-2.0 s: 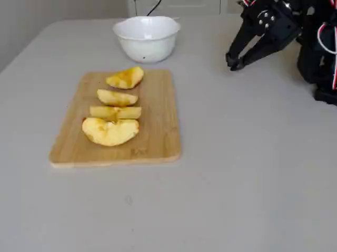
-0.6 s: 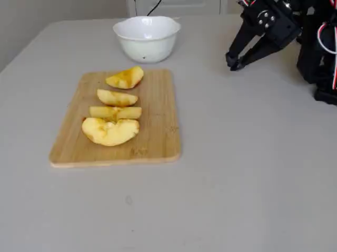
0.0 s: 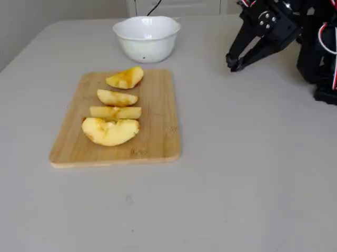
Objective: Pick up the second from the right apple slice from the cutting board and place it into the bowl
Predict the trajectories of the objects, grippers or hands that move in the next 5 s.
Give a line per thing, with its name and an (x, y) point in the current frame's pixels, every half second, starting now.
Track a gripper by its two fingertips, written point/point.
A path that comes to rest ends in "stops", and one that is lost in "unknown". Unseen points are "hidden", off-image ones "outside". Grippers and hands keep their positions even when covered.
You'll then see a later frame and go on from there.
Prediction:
pale narrow apple slice: (117, 98) (117, 98) (117, 98) (117, 97) (117, 94) (116, 89) (112, 91) (112, 88) (101, 64) (92, 11) hidden
black robot gripper: (229, 67)/(233, 71) (226, 71)/(231, 75) (191, 67)/(200, 67) (129, 89)/(158, 74) (125, 99)/(145, 88) (121, 103)/(134, 94) (110, 106)/(132, 97) (117, 101)/(130, 92) (104, 77)/(118, 72) (92, 22)/(109, 23) outside

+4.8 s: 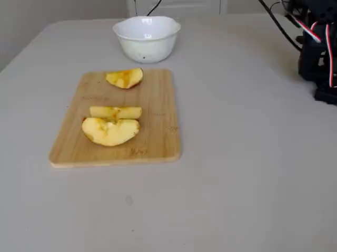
black robot gripper: outside (112, 6)/(145, 12) outside outside outside outside outside (238, 57)/(242, 61) stops

